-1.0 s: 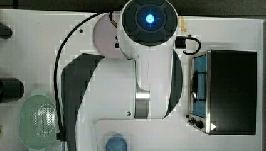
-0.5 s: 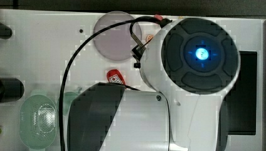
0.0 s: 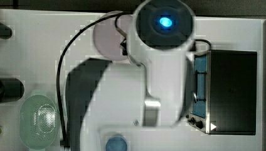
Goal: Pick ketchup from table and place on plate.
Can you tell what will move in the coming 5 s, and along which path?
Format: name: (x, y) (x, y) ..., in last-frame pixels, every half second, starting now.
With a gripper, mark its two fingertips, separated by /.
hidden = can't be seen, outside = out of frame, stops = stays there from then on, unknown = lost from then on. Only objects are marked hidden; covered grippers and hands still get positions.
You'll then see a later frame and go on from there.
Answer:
red ketchup bottle: hidden hidden hidden hidden hidden hidden hidden (123, 93) (120, 76) (118, 58) (119, 50)
gripper: (153, 71)/(130, 54) (136, 73)/(114, 70) (132, 76)/(112, 79) (131, 81)/(113, 85) (127, 84)/(111, 88) (126, 83)/(111, 87) (125, 83)/(114, 86) (126, 84)/(113, 87) (123, 69)/(106, 73) (119, 43)/(101, 46) (124, 36)/(109, 38)

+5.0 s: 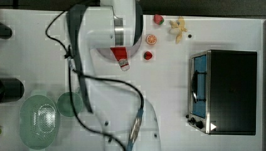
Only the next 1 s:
gripper: (123, 36)/(108, 38) (128, 41)/(115, 42) (128, 39)/(114, 39)

